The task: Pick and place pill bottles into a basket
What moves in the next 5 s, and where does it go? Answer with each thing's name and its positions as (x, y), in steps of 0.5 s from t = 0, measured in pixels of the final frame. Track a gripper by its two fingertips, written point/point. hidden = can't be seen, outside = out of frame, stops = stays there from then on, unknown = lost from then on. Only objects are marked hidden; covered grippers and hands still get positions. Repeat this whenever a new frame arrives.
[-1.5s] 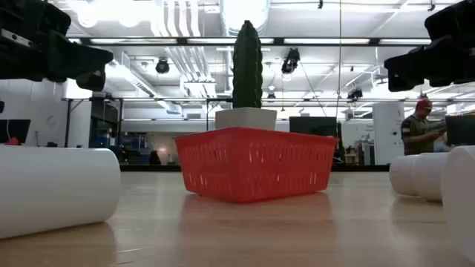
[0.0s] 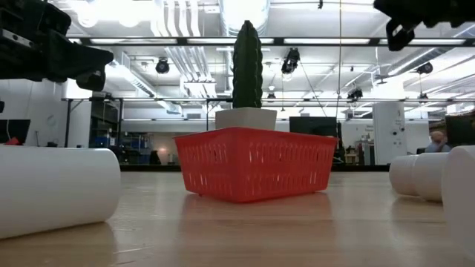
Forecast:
robot's left gripper: (111, 68)/(111, 68) (111, 68)/(111, 68) (111, 76)/(111, 76) (118, 81)/(118, 81) (118, 84)/(118, 84) (118, 90)/(118, 90) stops
robot's right gripper: (372, 5)/(372, 5) outside outside (357, 4)/(357, 4) (386, 18)/(386, 18) (385, 37)/(385, 37) (408, 53)/(420, 56) (402, 50)/(424, 56) (405, 55)/(437, 60) (422, 74)/outside (427, 92)/outside

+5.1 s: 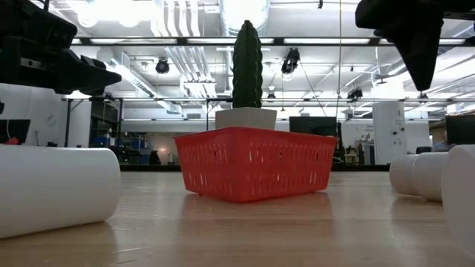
robot's right gripper: (429, 92)/outside (428, 90)/outside (412, 124)/outside (397, 153)/(460, 154) (393, 161)/(456, 162) (385, 160)/(449, 164) (395, 162)/(456, 166) (403, 184)/(467, 185) (400, 181)/(464, 183) (411, 181)/(449, 182) (411, 174)/(438, 175)

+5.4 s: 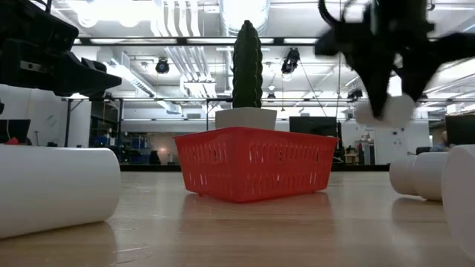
white pill bottle: (385, 112) (311, 47) (268, 24) (238, 24) (228, 31) (228, 32) (228, 31) (229, 31) (228, 31) (227, 28) (224, 24)
robot's left gripper: (118, 92)/(118, 92) (110, 87)/(110, 87) (111, 64)/(111, 64) (115, 10)/(115, 10) (145, 38)/(145, 38) (148, 6)/(148, 6) (184, 3)/(165, 15) (209, 5)/(183, 35) outside/(190, 20) outside/(202, 23) outside/(202, 25)
robot's right gripper: (381, 118)/(402, 119) (312, 51)/(324, 58) (275, 30)/(280, 43) (248, 26)/(254, 42) (237, 36)/(242, 52) (237, 37)/(241, 52) (238, 38)/(242, 53) (239, 37)/(242, 52) (239, 37)/(242, 52) (238, 35)/(241, 50) (234, 29)/(238, 46)

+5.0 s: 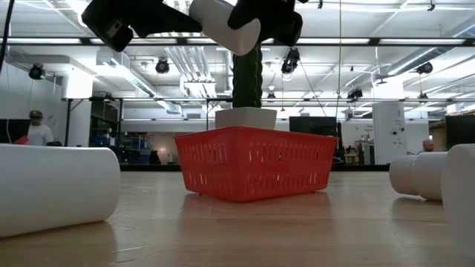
white pill bottle: (224, 24) (217, 9) (217, 9) (215, 11) (214, 14) (211, 20) (207, 28) (203, 35) (204, 39) (203, 50) (201, 67)
robot's left gripper: outside/(202, 25) outside/(201, 27) outside/(203, 24) (221, 0)/(206, 21) (220, 3)/(204, 24) (217, 13)/(200, 33) (212, 21)/(195, 37) (208, 31)/(191, 45) (207, 36)/(190, 49) (208, 49)/(192, 59) (214, 55)/(194, 63)
robot's right gripper: (234, 29)/(238, 46) (226, 12)/(230, 31) (226, 11)/(229, 31) (226, 12)/(229, 31) (225, 9)/(230, 35) (223, 3)/(232, 40) (279, 67)/(281, 78) (312, 112)/(312, 110) (341, 94)/(341, 93) (357, 19)/(357, 19) (367, 27)/(367, 27)

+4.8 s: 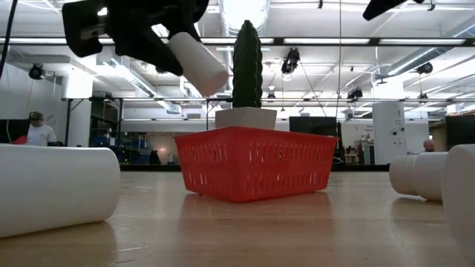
white pill bottle: (198, 64) (206, 73) (214, 81) (220, 91) (219, 104) (216, 119) (212, 134) (211, 146) (210, 150) (211, 152) (212, 156)
robot's left gripper: (204, 61)/(186, 70) (220, 25)/(198, 25) (223, 78)/(197, 80) (227, 100)/(203, 102) (226, 108)/(200, 109) (229, 112)/(203, 114) (227, 121)/(200, 124) (223, 145)/(196, 148) (224, 144)/(191, 148) stops
robot's right gripper: (365, 18)/(365, 18) (368, 32)/(368, 32) (370, 37)/(370, 37) (370, 37)/(370, 37) (373, 49)/(373, 49) stops

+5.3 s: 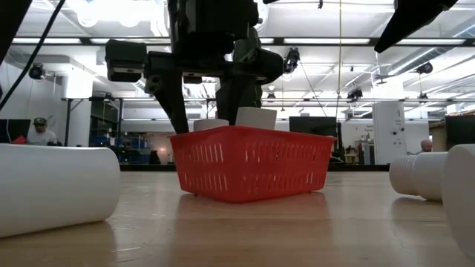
robot's left gripper: (224, 141)/(190, 144) (221, 137)/(187, 140) (223, 119)/(190, 121) (206, 104)/(173, 104) (225, 10)/(194, 3) outside outside outside (135, 15)/(113, 10) (120, 5)/outside (118, 8)/(96, 2)
robot's right gripper: (376, 52)/(376, 52) (376, 52)/(376, 52) (376, 52)/(376, 52) (376, 52)/(376, 52) (375, 50)/(375, 50) (373, 48)/(373, 48) (356, 30)/(356, 30) (349, 41)/(349, 41) (347, 69)/(347, 69) (347, 42)/(347, 42) outside

